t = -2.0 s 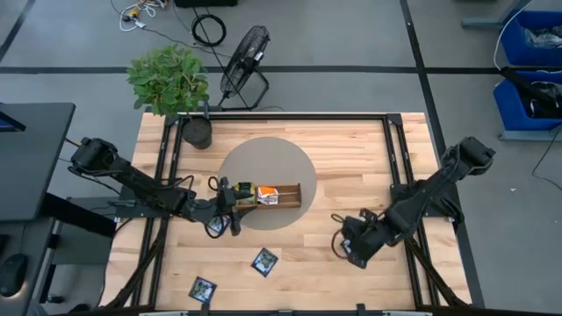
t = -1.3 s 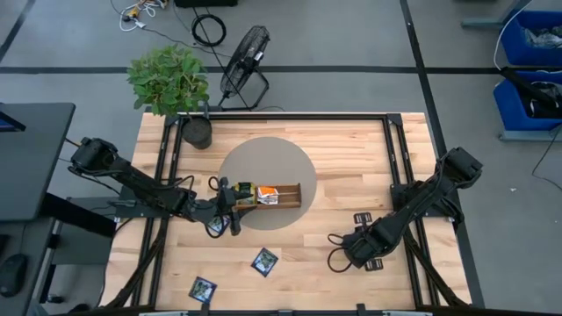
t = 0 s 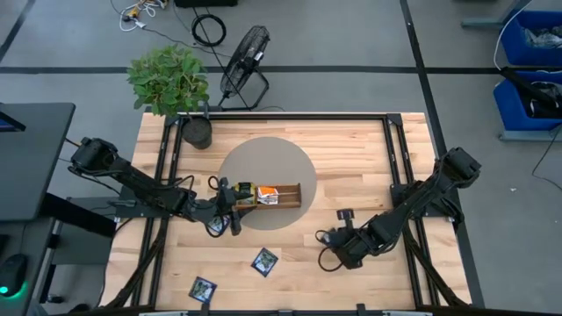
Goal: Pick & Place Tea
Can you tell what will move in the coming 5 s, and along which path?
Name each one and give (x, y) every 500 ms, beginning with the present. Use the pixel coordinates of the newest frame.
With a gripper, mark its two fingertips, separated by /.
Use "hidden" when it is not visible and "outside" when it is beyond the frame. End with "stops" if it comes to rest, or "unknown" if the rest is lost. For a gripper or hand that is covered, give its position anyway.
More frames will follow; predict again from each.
dark blue tea packet: (331, 238) (296, 210) (275, 197) (274, 196) (273, 196) (272, 196) (271, 196) (270, 197) (272, 195) (279, 192) (286, 190)
robot's left gripper: (253, 196)/(257, 206) (262, 195)/(263, 204) (271, 187)/(273, 195) (272, 182)/(274, 191) (272, 186)/(273, 189) (272, 187)/(272, 187) (271, 192)/(271, 192) (270, 189)/(270, 189) (270, 189)/(270, 189) (269, 194)/(269, 197) (258, 199)/(258, 203)
robot's right gripper: (336, 239)/(336, 238) (302, 205)/(302, 205) (283, 190)/(283, 190) (278, 193)/(278, 193) (278, 190)/(278, 190) (283, 192)/(282, 189) (282, 196)/(284, 183) (276, 196)/(277, 187) (277, 192)/(277, 191) (288, 185)/(288, 185) (297, 185)/(297, 185)

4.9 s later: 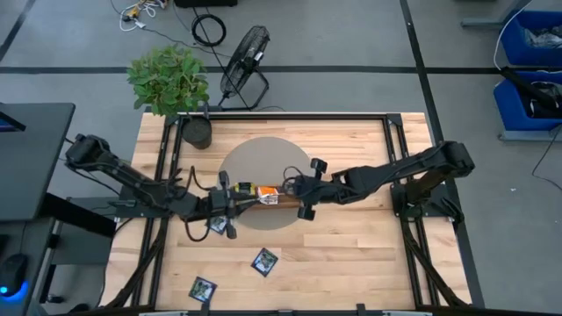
dark blue tea packet: (203, 290) (203, 290) (203, 290) (203, 290) (203, 290) (203, 290) (203, 290) (203, 290) (204, 290) (205, 283) (208, 269)
robot's left gripper: (259, 197)/(260, 201) (255, 203)/(255, 206) (253, 209)/(254, 213) (253, 210)/(254, 213) (253, 212)/(253, 216) (242, 241)/(241, 246) (212, 268)/(204, 279) (204, 275)/(196, 286) (202, 280)/(194, 290) (205, 269)/(200, 278) (202, 271)/(202, 271)
robot's right gripper: (295, 186)/(295, 186) (293, 182)/(293, 182) (290, 186)/(290, 186) (291, 189)/(292, 187) (291, 185)/(294, 177) (294, 187)/(296, 178) (295, 203)/(297, 193) stops

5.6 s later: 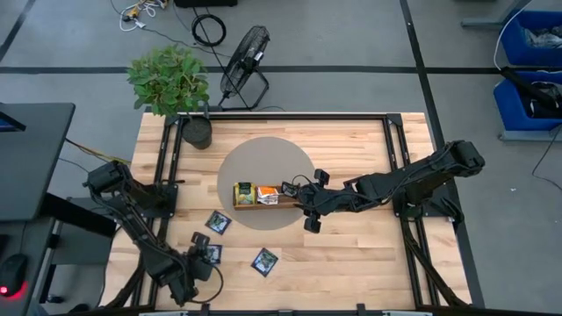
dark blue tea packet: (211, 254) (211, 254) (210, 254) (210, 255) (213, 248) (223, 231) (230, 232) (237, 228) (244, 223) (249, 219) (250, 219)
robot's left gripper: (206, 258)/(204, 264) (206, 246)/(200, 265) (207, 248)/(201, 264) (206, 249)/(202, 262) (205, 253)/(205, 254) (215, 240)/(215, 240) (230, 225)/(230, 225) (236, 213)/(236, 213) (245, 209)/(244, 209) stops
robot's right gripper: (294, 205)/(296, 196) (294, 205)/(296, 196) (294, 205)/(296, 196) (294, 207)/(296, 197) (294, 207)/(295, 198) (288, 211)/(290, 202) (281, 212)/(282, 203) (272, 205)/(273, 199) (259, 203)/(261, 197) (248, 208)/(251, 201) (247, 212)/(250, 205)

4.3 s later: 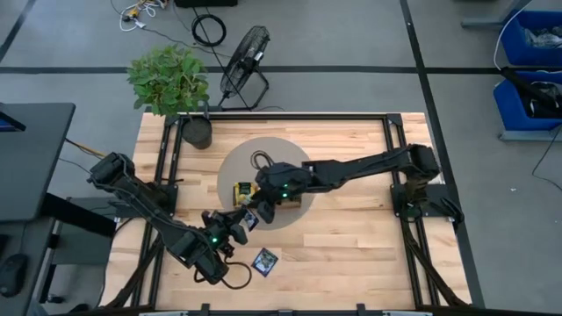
dark blue tea packet: (249, 219) (249, 219) (250, 219) (251, 218) (252, 217) (255, 212) (263, 201) (277, 201) (303, 200) (310, 202) (331, 205)
robot's left gripper: (245, 211)/(245, 210) (245, 212)/(245, 212) (246, 211)/(245, 211) (246, 208)/(246, 208) (246, 208)/(246, 208) (245, 212)/(244, 212) (242, 215)/(242, 218) (240, 209)/(242, 212) (236, 209)/(238, 212) (279, 229)/(279, 230) (297, 219)/(297, 221)
robot's right gripper: (249, 206)/(252, 199) (247, 211)/(249, 205) (247, 212)/(250, 205) (248, 211)/(249, 207) (248, 210)/(248, 210) (250, 205)/(250, 205) (258, 197)/(258, 197) (272, 199)/(272, 199) (303, 198)/(303, 198) (316, 201)/(316, 201) (342, 206)/(342, 206)

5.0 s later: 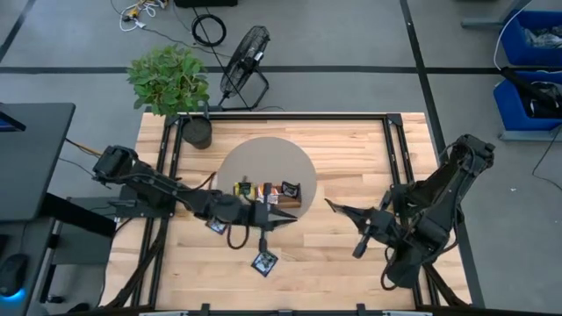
dark blue tea packet: (331, 205) (304, 208) (279, 204) (266, 201) (262, 202) (258, 203) (256, 202) (256, 201) (263, 201) (268, 199) (269, 199)
robot's left gripper: (297, 219)/(297, 221) (286, 209)/(285, 211) (256, 202)/(255, 204) (252, 203)/(251, 207) (253, 191)/(251, 203) (255, 189)/(253, 201) (253, 195)/(250, 207) (253, 197)/(252, 202) (258, 199)/(258, 200) (263, 197)/(263, 197) (264, 197)/(264, 198)
robot's right gripper: (342, 206)/(342, 206) (312, 211)/(312, 211) (284, 208)/(284, 208) (268, 197)/(268, 197) (265, 198)/(265, 198) (264, 206)/(264, 206) (263, 200)/(263, 200) (262, 198)/(262, 198) (268, 200)/(269, 194) (278, 192)/(279, 182) (270, 199)/(270, 189)

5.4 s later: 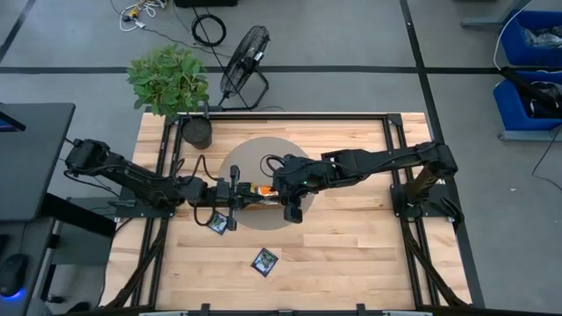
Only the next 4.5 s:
dark blue tea packet: (269, 199) (269, 199) (273, 195) (280, 188) (285, 187) (288, 186) (287, 187) stops
robot's left gripper: (264, 198)/(264, 198) (264, 197)/(264, 197) (264, 193)/(264, 197) (264, 195)/(264, 200) (262, 205)/(262, 210) stops
robot's right gripper: (270, 199)/(270, 190) (271, 196)/(271, 195) (278, 189)/(278, 188) (290, 183)/(290, 183) (291, 182)/(291, 182) (292, 182)/(292, 182) (291, 183)/(291, 183) (293, 186)/(293, 186) stops

